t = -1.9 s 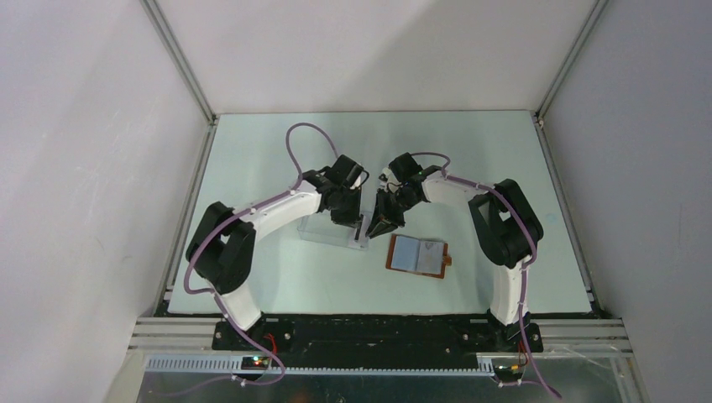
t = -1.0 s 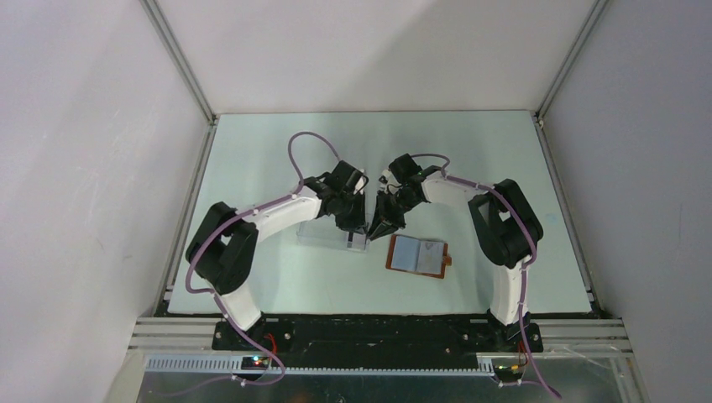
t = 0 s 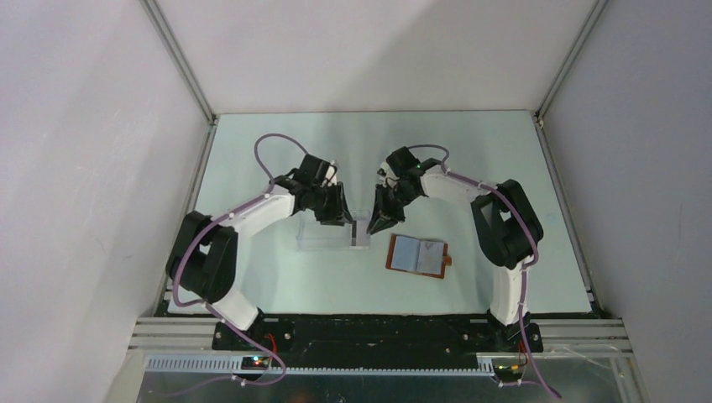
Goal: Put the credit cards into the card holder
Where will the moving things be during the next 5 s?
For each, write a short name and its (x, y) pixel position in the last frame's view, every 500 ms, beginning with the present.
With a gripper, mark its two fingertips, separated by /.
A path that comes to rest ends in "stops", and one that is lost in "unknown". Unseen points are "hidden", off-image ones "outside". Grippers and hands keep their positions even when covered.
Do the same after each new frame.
white card with black stripe: (359, 233) (359, 233) (359, 234) (359, 234) (360, 232) (360, 232) (360, 231) (360, 228) (357, 216) (357, 206) (376, 210)
robot's left gripper: (345, 223)/(352, 222) (350, 233)/(355, 232) (347, 236)/(350, 235) (350, 236)/(350, 236) (351, 235)/(351, 235) (353, 232)/(355, 232) (358, 230)/(360, 229) (360, 232)/(362, 231) (361, 232)/(361, 232) (359, 208)/(359, 208) (380, 212)/(380, 212)
robot's right gripper: (369, 232)/(370, 232) (369, 232)/(370, 232) (368, 232)/(370, 232) (369, 233)/(370, 233) (370, 234)/(370, 234) (369, 234)/(370, 234) (369, 234)/(370, 234) (369, 235)/(369, 235) (363, 231)/(375, 234) (383, 200)/(401, 206) (390, 206)/(394, 211)

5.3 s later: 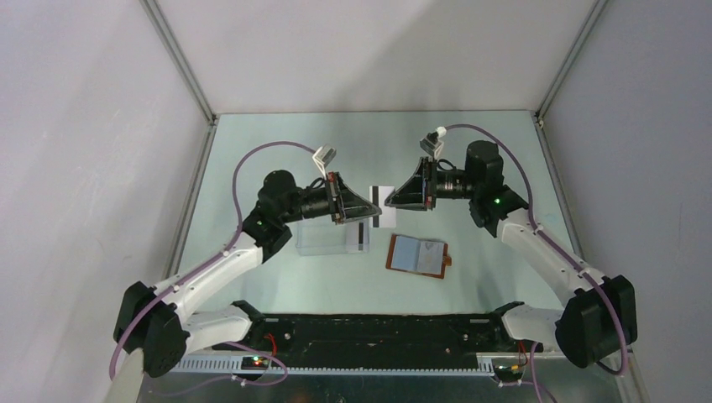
white card with black stripe: (384, 207) (388, 217) (421, 244) (425, 245) (428, 246) (427, 248) (425, 254) (423, 256) (418, 257) (412, 257) (413, 261)
robot's left gripper: (382, 210)/(382, 210) (375, 228)/(379, 223) (388, 246)/(390, 246) (388, 261)/(388, 261) stops
robot's right gripper: (385, 202)/(386, 203) (389, 212)/(389, 212) (426, 248)/(426, 248) (430, 241)/(430, 241) (429, 241)/(429, 241) (427, 242)/(427, 242) (424, 250)/(424, 250) (420, 252)/(420, 252) (417, 254)/(417, 254) (411, 253)/(411, 253) (406, 251)/(418, 256)

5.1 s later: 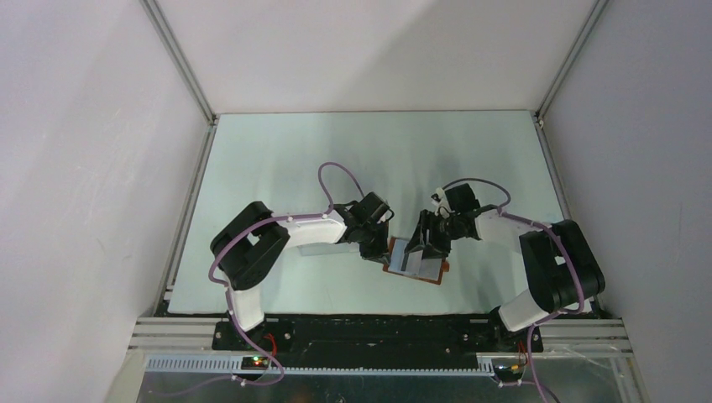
white card with black stripe: (413, 262) (405, 256) (400, 256) (399, 258) (399, 260) (402, 260) (406, 260) (410, 260) (412, 260) (414, 260) (419, 263)
brown leather card holder: (415, 260) (408, 257) (404, 256) (406, 258) (407, 260) (411, 260) (416, 260) (420, 260) (423, 260) (425, 260) (430, 264)
robot's left gripper: (390, 262)/(390, 262) (389, 265)/(389, 265) (386, 268)/(386, 268) (385, 261)/(390, 261) (381, 260)/(393, 259) (377, 261)/(394, 259) (377, 258)/(394, 254) (381, 257)/(396, 255) (389, 259)/(403, 256) (395, 258)/(408, 256) (413, 252)/(420, 251)
robot's right gripper: (406, 251)/(418, 256) (400, 252)/(408, 256) (399, 252)/(401, 253) (397, 255)/(410, 259) (401, 257)/(408, 259) (397, 259)/(405, 261) (399, 256)/(412, 260) (406, 253)/(424, 257) (421, 256)/(430, 258) (422, 262)/(424, 263) (419, 261)/(426, 263)

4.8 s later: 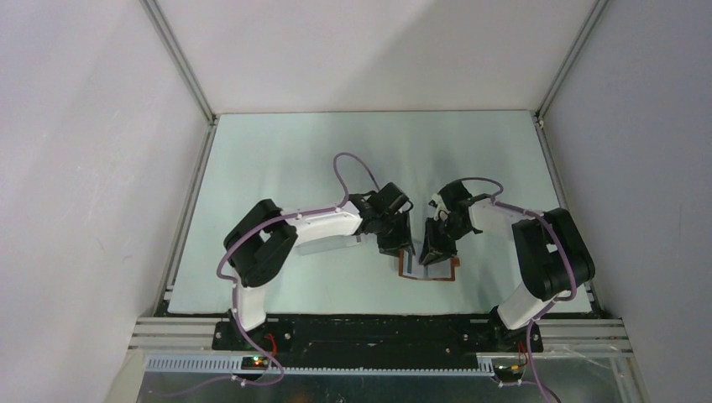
white card with black stripe: (415, 260) (423, 265) (404, 261) (393, 262) (390, 264) (383, 264) (381, 262) (391, 262) (395, 265) (376, 264) (366, 264)
brown leather card holder: (427, 262) (434, 266) (415, 263) (404, 264) (402, 267) (394, 268) (391, 265) (401, 266) (406, 268) (387, 267) (377, 266)
robot's left gripper: (403, 255)/(414, 253) (417, 254)/(417, 254) (399, 253)/(399, 253) (384, 256)/(384, 256) (383, 257)/(383, 257) (378, 256)/(378, 256) (367, 255)/(367, 255) (387, 258)/(387, 258) (391, 255)/(391, 255) (369, 256)/(369, 256) (365, 250)/(365, 250)
robot's right gripper: (419, 263)/(423, 264) (420, 254)/(430, 257) (422, 242)/(442, 251) (415, 242)/(432, 251) (409, 254)/(420, 259) (409, 262)/(418, 266) (408, 272)/(416, 275) (410, 273)/(420, 277) (414, 274)/(422, 277) (401, 272)/(410, 276) (404, 269)/(414, 272)

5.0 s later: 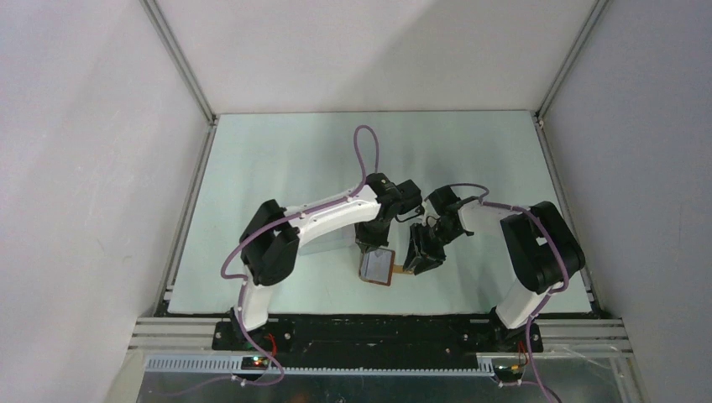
robot's left gripper: (365, 250)/(365, 250) (371, 254)/(374, 255) (388, 263)/(400, 266) (388, 269)/(402, 269) (375, 257)/(380, 256) (375, 265)/(375, 265) (380, 270)/(380, 270) (377, 268)/(378, 268) (386, 258)/(391, 257) (387, 263)/(391, 262) (388, 268)/(388, 268)
robot's right gripper: (404, 269)/(414, 272) (408, 271)/(418, 273) (410, 267)/(417, 269) (409, 265)/(409, 265) (406, 264)/(406, 264) (404, 262)/(404, 262) (392, 263)/(393, 263) (380, 252)/(389, 258) stops

